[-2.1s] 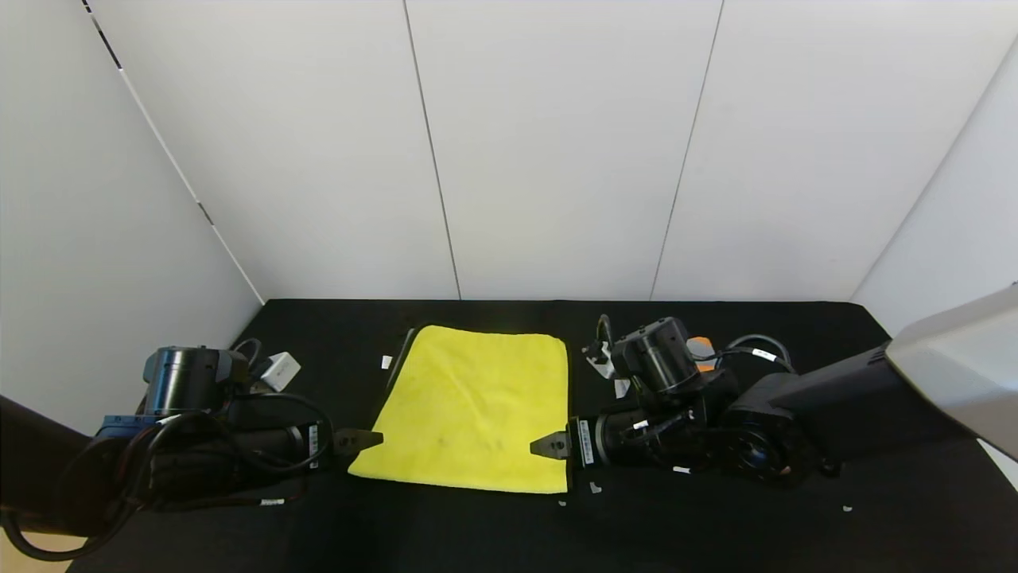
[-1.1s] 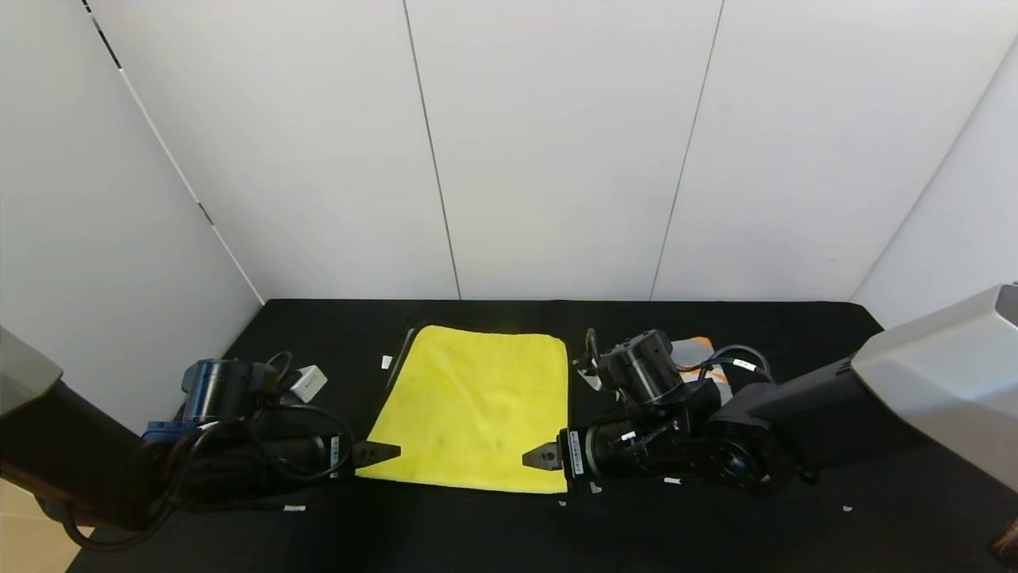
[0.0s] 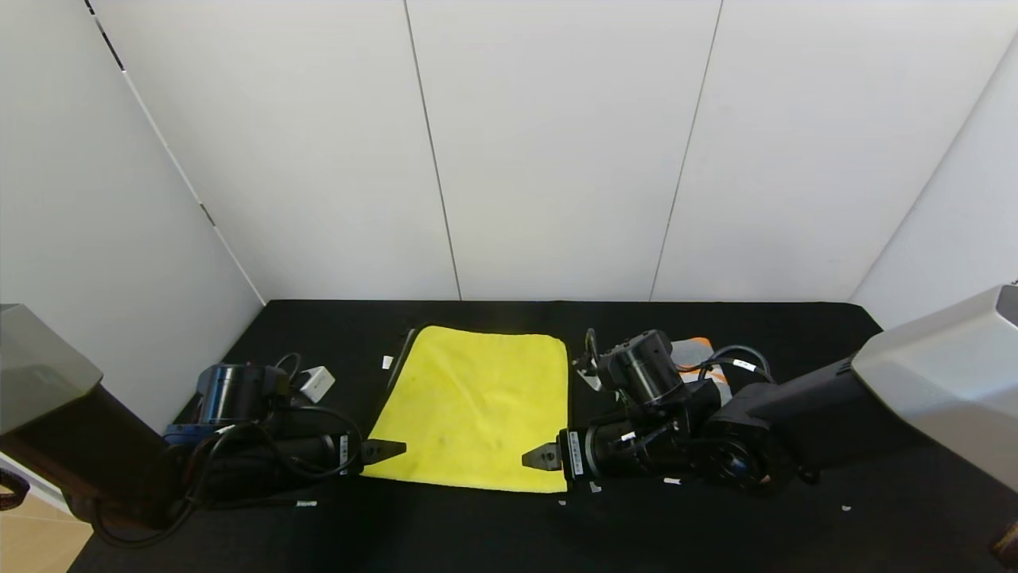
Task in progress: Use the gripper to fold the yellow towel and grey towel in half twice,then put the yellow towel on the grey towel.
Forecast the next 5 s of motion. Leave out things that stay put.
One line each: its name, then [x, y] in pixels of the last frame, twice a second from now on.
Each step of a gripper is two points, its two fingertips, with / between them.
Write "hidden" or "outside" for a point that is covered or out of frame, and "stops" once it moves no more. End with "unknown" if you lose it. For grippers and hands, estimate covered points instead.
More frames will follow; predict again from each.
robot's left gripper: [350, 463]/[403, 455] [358, 463]/[393, 458] [372, 456]/[376, 456] [371, 453]/[375, 452] stops
robot's right gripper: [530, 462]/[588, 457] [530, 461]/[588, 457] [527, 463]/[586, 458] [524, 466]/[584, 462] [520, 480]/[580, 475] [514, 488]/[574, 482] [514, 489]/[573, 483] [534, 488]/[556, 486] [545, 488]/[548, 487] [545, 485]/[557, 484] [533, 484]/[574, 481]

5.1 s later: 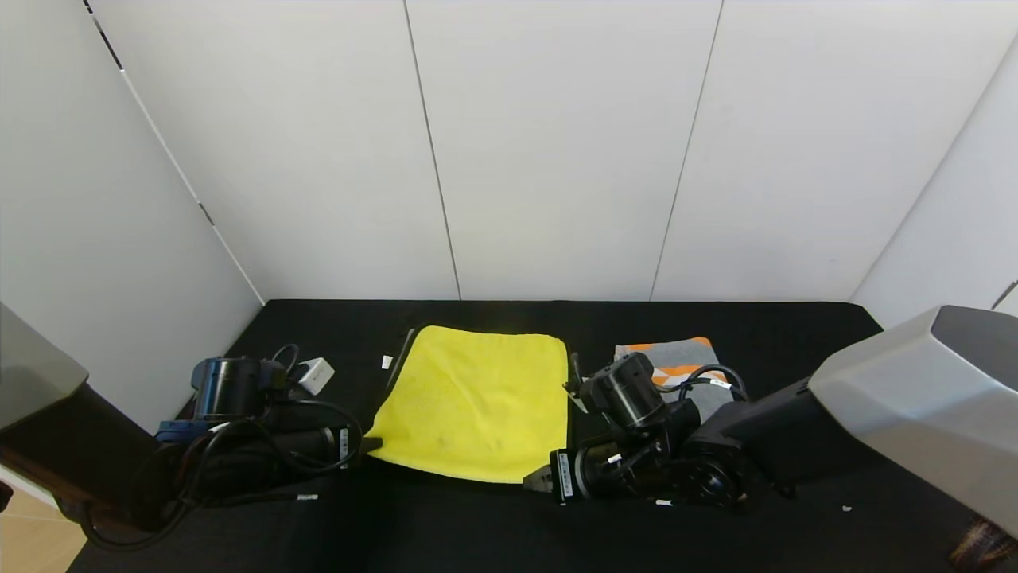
robot's left gripper: [375, 447]/[379, 447] [375, 447]/[379, 446] [375, 447]/[379, 447] [376, 449]/[379, 448] [376, 448]/[379, 448] [376, 449]/[379, 448] [375, 444]/[378, 444] [370, 446]/[374, 446] [364, 444]/[368, 444] [371, 407]/[375, 407] [382, 374]/[386, 373]
robot's right gripper: [531, 484]/[576, 481] [525, 482]/[579, 479] [513, 479]/[571, 476] [524, 479]/[562, 477] [542, 478]/[546, 478] [543, 477]/[546, 477] [547, 476]/[550, 476] [546, 488]/[549, 488] [552, 490]/[556, 489] [558, 451]/[562, 450] [564, 417]/[567, 417]

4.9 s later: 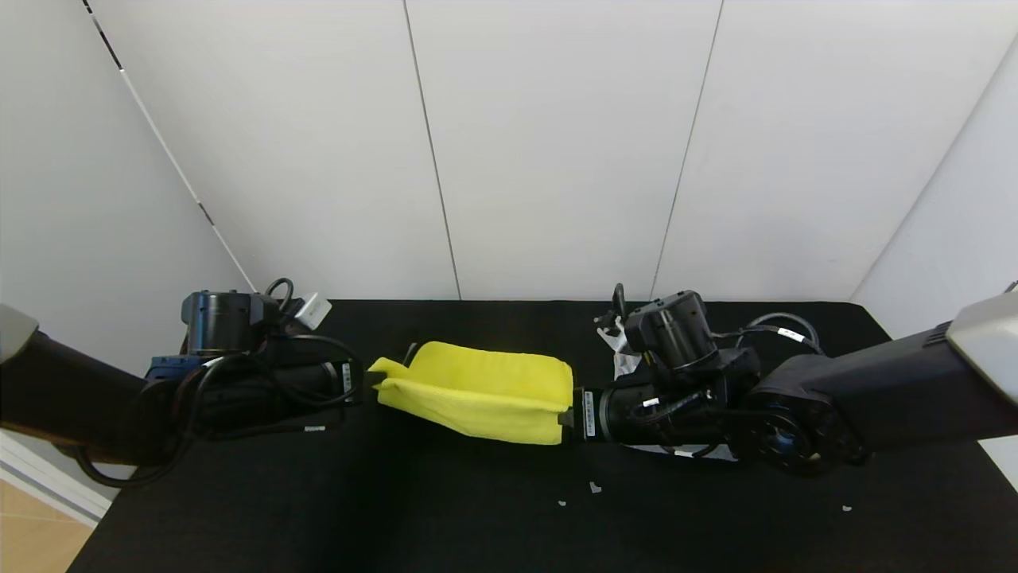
robot's left gripper: [378, 382]/[382, 382] [394, 362]/[397, 362] [407, 353]/[410, 353] [416, 353]/[419, 352] [418, 352]/[424, 352] [403, 350]/[433, 347] [372, 339]/[413, 333] [358, 363]/[403, 354] [362, 379]/[407, 369] [376, 383]/[419, 374] [386, 384]/[429, 376]
robot's right gripper: [564, 423]/[568, 423] [566, 402]/[569, 402] [570, 388]/[573, 389] [573, 381]/[576, 382] [567, 378]/[583, 381] [557, 377]/[594, 382] [557, 371]/[603, 378] stops

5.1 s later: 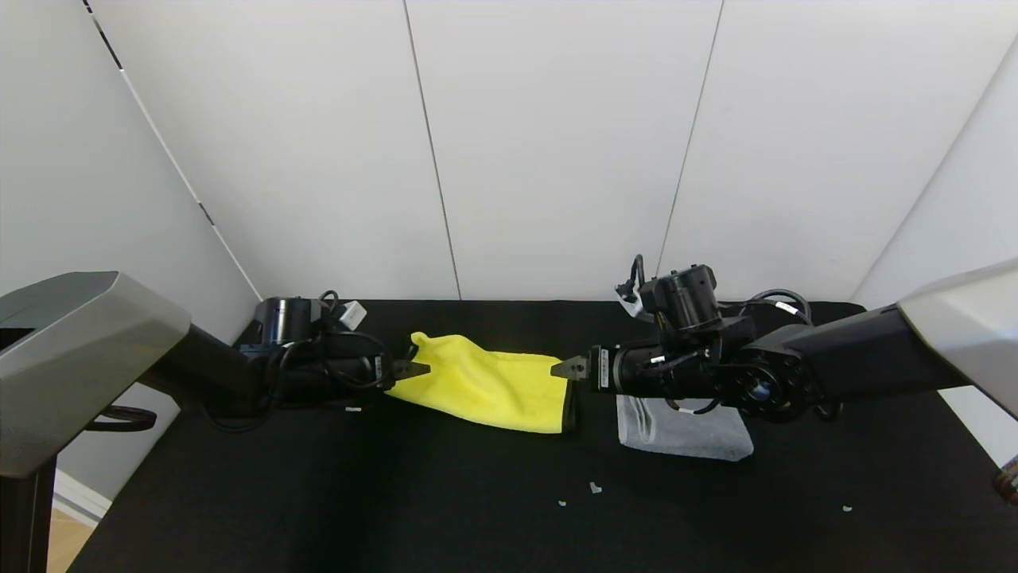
yellow towel: [482, 385] [482, 385] [484, 384] [485, 383] [477, 382] [448, 381] [445, 381] [459, 384] [473, 387] [480, 389] [486, 391]
robot's left gripper: [387, 384]/[430, 376] [389, 387]/[432, 379] [395, 387]/[425, 382] [409, 385]/[412, 384] [401, 377]/[404, 376] [368, 377]/[371, 376] [363, 370]/[366, 370] [396, 359]/[400, 359] [453, 372]/[457, 373] [480, 391]/[484, 392] [501, 404]/[505, 405]
robot's right gripper: [557, 373]/[609, 381] [558, 375]/[610, 383] [557, 375]/[610, 383] [558, 375]/[610, 383] [557, 375]/[609, 383] [555, 375]/[608, 383] [555, 373]/[608, 382] [561, 361]/[614, 374] [574, 348]/[626, 364] [594, 331]/[644, 352] [606, 319]/[657, 342]

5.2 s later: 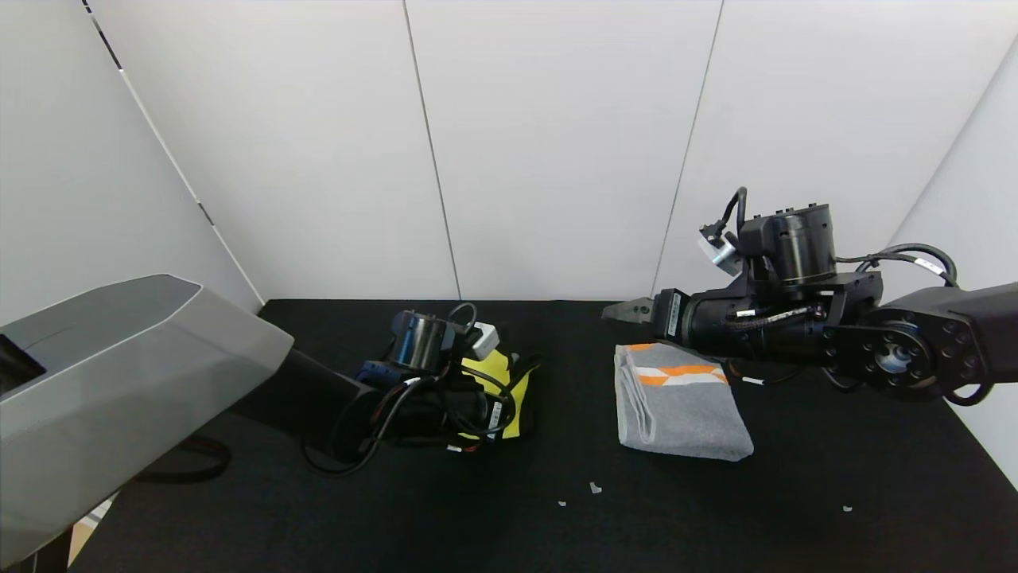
robot's left gripper: [507, 409]/[510, 410] [496, 413]/[525, 425] [486, 389]/[530, 405] [438, 352]/[489, 361] [384, 356]/[432, 351] [396, 373]/[439, 362] [412, 380]/[452, 363] [433, 385]/[472, 369] [451, 392]/[491, 377] [457, 393]/[496, 379] [471, 391]/[480, 388]
robot's right gripper: [608, 318]/[659, 340] [610, 318]/[661, 340] [611, 317]/[662, 340] [606, 319]/[657, 342] [560, 351]/[612, 367] [529, 374]/[581, 385] [511, 381]/[560, 395] [513, 381]/[561, 395] [520, 373]/[568, 388] stops

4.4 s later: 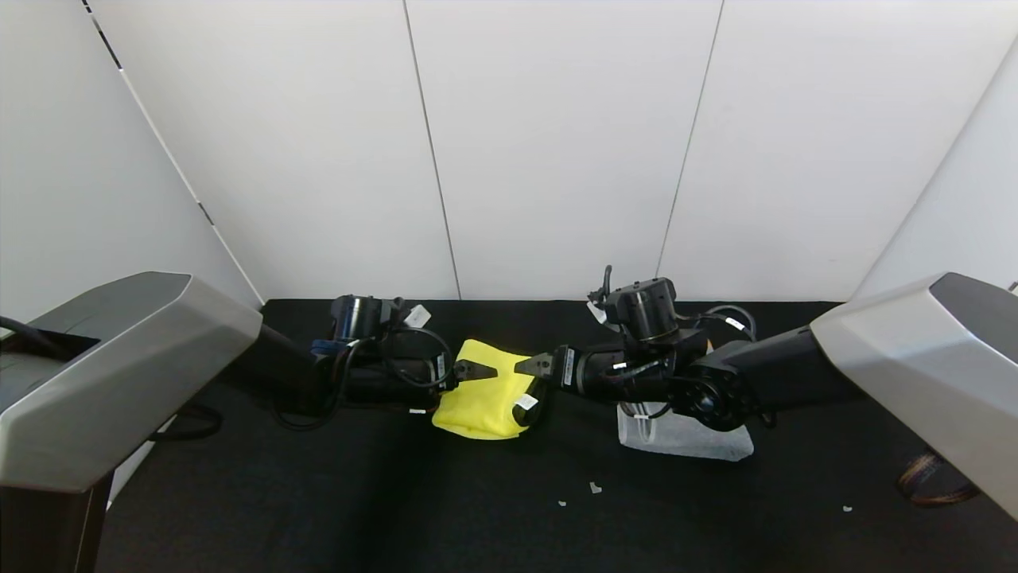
yellow towel: [490, 392] [490, 392] [488, 388] [486, 385] [483, 381] [479, 375] [478, 373] [476, 369] [476, 360] [487, 339] [526, 321]
robot's left gripper: [455, 393]/[495, 378] [467, 392]/[485, 385] [472, 388]/[476, 387] [470, 380]/[474, 379] [467, 377]/[471, 375] [466, 369]/[470, 367] [465, 368]/[468, 367] [464, 367]/[467, 365] [462, 355]/[466, 353] [472, 335]/[475, 334] [514, 316]/[518, 314]
robot's right gripper: [520, 370]/[568, 387] [521, 369]/[569, 386] [515, 375]/[563, 390] [509, 383]/[557, 395] [504, 390]/[555, 396] [495, 385]/[545, 390] [506, 387]/[531, 389] [515, 387]/[519, 388] [514, 379]/[518, 379] [519, 360]/[523, 360] [548, 337]/[552, 338]

